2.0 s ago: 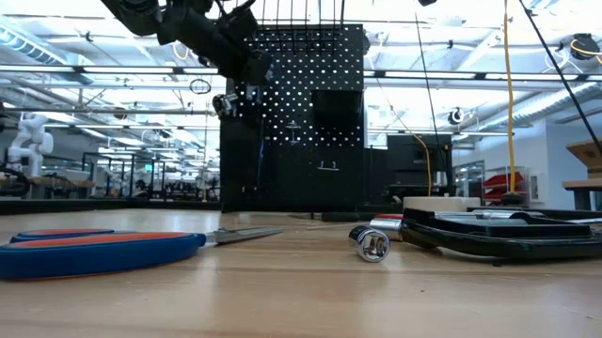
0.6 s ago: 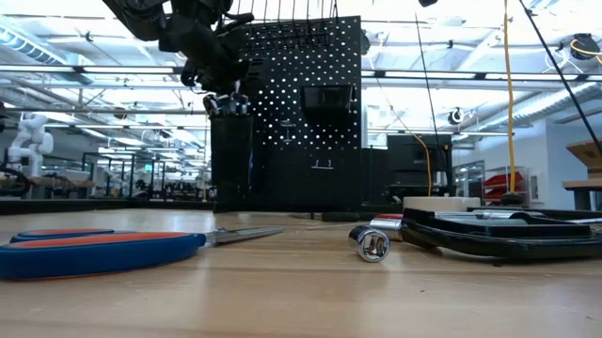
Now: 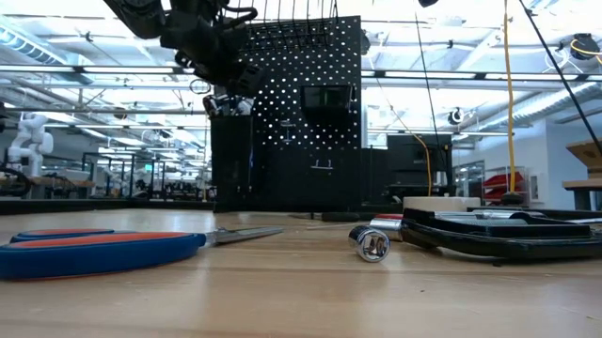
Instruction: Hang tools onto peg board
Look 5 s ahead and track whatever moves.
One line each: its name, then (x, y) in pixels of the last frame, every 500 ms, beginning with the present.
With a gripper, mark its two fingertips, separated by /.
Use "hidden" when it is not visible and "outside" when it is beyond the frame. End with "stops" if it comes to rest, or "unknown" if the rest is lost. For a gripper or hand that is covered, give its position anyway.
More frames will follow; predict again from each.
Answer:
robot's left gripper: (229, 84)/(246, 92) (235, 71)/(250, 83) (231, 36)/(247, 47) (214, 76)/(212, 60) (259, 139)/(252, 130) (273, 173)/(275, 171) stops
robot's right gripper: outside outside outside outside (389, 107)/(387, 116) (385, 171)/(391, 174) (376, 189)/(388, 192) (371, 206)/(382, 208) (372, 208)/(385, 211) (380, 227)/(392, 228) (370, 137)/(377, 141)

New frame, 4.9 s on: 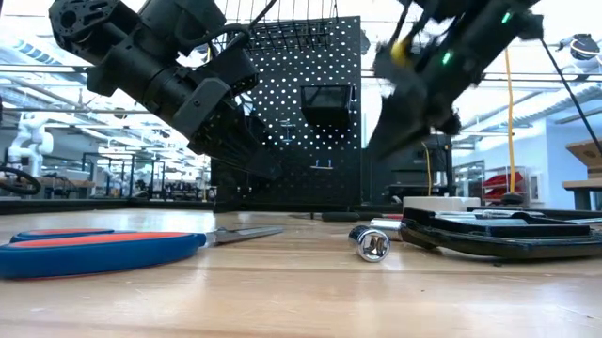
red T-handle hex key: (380, 220) (380, 220) (380, 220) (381, 217) (384, 210) (366, 137) (315, 24) (286, 9) (291, 8) (288, 6) (284, 4)
robot's left gripper: (276, 174)/(278, 172) (314, 146)/(320, 135) (363, 205)/(384, 208) (377, 228)/(400, 231) (384, 234)/(385, 235) (378, 139)/(378, 139) (290, 8)/(290, 8) outside outside outside outside
robot's right gripper: (368, 152)/(377, 155) (392, 129)/(391, 133) (422, 103)/(422, 111) (421, 98)/(421, 105) (420, 98)/(420, 105) (422, 69)/(421, 76) outside outside outside outside outside

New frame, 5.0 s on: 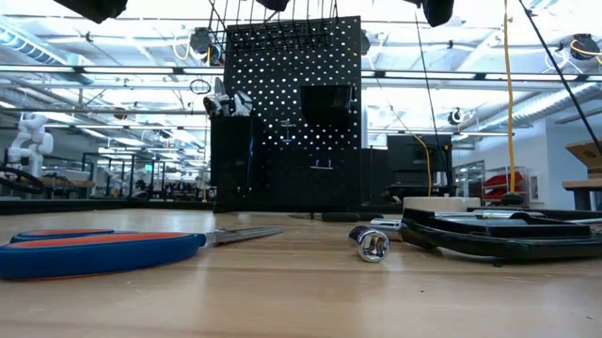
red T-handle hex key: (284, 4) (298, 14) (326, 22) (376, 32) (369, 51) (361, 53) (353, 55) (350, 57) (349, 61) (345, 70) (346, 74)
robot's left gripper: outside outside (336, 4)/(339, 6) outside (345, 35)/(347, 18) (349, 21)/outside (350, 36)/(348, 16) (350, 39)/(350, 21) (351, 31)/(349, 11) (350, 34)/(348, 15) (349, 35)/(347, 23)
robot's right gripper: outside outside outside (395, 17)/(395, 23) (387, 21)/(386, 29) (387, 24)/(386, 32) (377, 40)/(376, 47) (376, 35)/(375, 42) (371, 43)/(371, 50) (365, 52)/(365, 59) (364, 51)/(364, 58)

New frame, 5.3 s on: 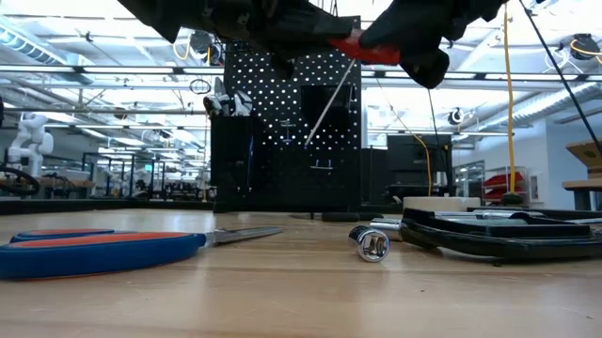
red T-handle hex key: (348, 77) (325, 80) (269, 54) (264, 71) (268, 69) (277, 80) (277, 79) (280, 84) (281, 92) (283, 94) (287, 95)
robot's left gripper: (348, 34)/(348, 31) (327, 43)/(328, 41) (263, 23)/(264, 21) (255, 46)/(257, 45) (259, 48)/(260, 46) (269, 57)/(271, 56) (270, 55)/(271, 54) (272, 64)/(274, 63) (275, 72)/(277, 72) (277, 74)/(278, 74) (281, 77)/(282, 77)
robot's right gripper: (361, 46)/(361, 61) (399, 28)/(397, 49) (422, 43)/(423, 57) (417, 40)/(419, 54) (414, 35)/(416, 49) (413, 36)/(415, 50) (413, 35)/(415, 49) (412, 34)/(414, 48) (412, 34)/(414, 48) (412, 35)/(414, 48) (405, 42)/(408, 55)

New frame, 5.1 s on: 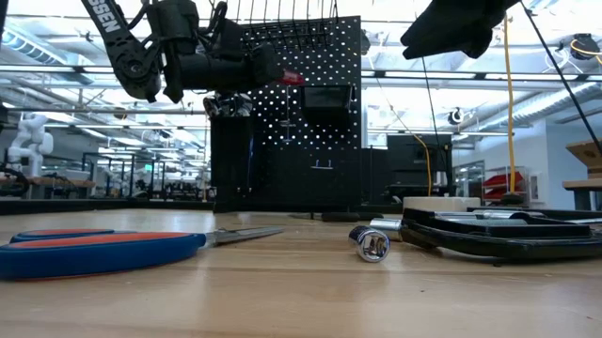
red T-handle hex key: (288, 95) (287, 96) (287, 97) (284, 99) (287, 97) (285, 100) (283, 106) (285, 106) (286, 117) (285, 124) (285, 131)
robot's left gripper: (281, 78)/(282, 77) (280, 84)/(282, 84) (280, 90)/(281, 90) (281, 90)/(283, 90) (280, 93)/(281, 92) (278, 91)/(280, 91) (282, 91)/(284, 91) (282, 85)/(284, 84) (278, 88)/(287, 87) (276, 88)/(289, 88) (271, 63)/(284, 61)

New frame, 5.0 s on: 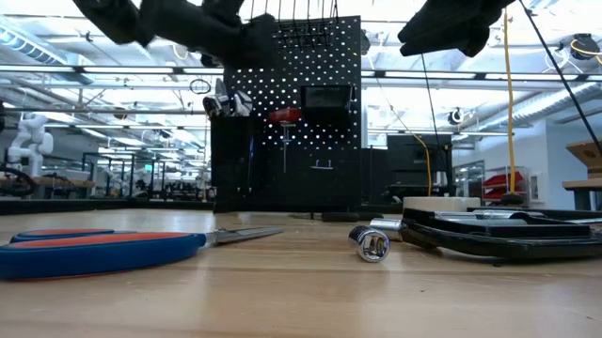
black-handled putty knife: (337, 217) (337, 217) (337, 217) (337, 217) (337, 217) (334, 218) (328, 220) (321, 222) (319, 223) (318, 223) (313, 222)
robot's left gripper: (271, 63)/(284, 61) (248, 115)/(254, 111) (231, 131)/(232, 128) (230, 135)/(230, 130) (230, 135)/(230, 129) (230, 135)/(230, 130) (230, 136)/(228, 131) (229, 136)/(226, 129) (239, 152)/(233, 148) (247, 162)/(241, 159) (246, 164)/(239, 162)
robot's right gripper: (400, 40)/(402, 52) (401, 40)/(403, 53) (387, 111)/(391, 116) (350, 167)/(360, 168) (318, 194)/(336, 189) (313, 219)/(334, 212) (323, 239)/(329, 239) (310, 221)/(317, 220) (301, 211)/(313, 208) (290, 226)/(304, 222) (298, 233)/(300, 232)

